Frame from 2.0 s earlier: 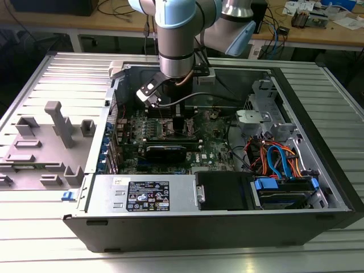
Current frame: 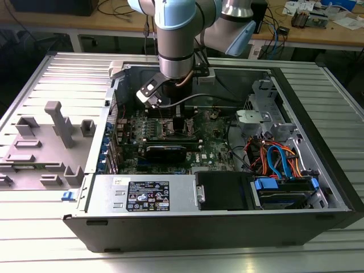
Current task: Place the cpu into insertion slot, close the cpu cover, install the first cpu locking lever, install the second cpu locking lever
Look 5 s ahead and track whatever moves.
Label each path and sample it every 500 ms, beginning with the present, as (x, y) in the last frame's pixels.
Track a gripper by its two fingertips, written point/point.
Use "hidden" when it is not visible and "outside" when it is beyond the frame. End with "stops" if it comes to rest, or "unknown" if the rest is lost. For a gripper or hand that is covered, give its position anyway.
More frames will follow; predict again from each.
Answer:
gripper: (178, 134)/(177, 123) (178, 134)/(177, 123) (178, 134)/(177, 123) (178, 134)/(177, 124) (178, 134)/(177, 124) (178, 134)/(177, 123) (178, 135)/(177, 122) (178, 134)/(177, 121) (178, 132)/(178, 120) (178, 128)/(178, 122) (178, 126)/(178, 125)

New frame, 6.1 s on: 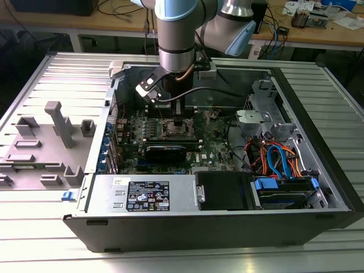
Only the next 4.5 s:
gripper: (178, 125)/(178, 125) (178, 125)/(178, 125) (178, 124)/(178, 124) (178, 123)/(178, 123) (178, 122)/(178, 122) (178, 120)/(178, 120) stops

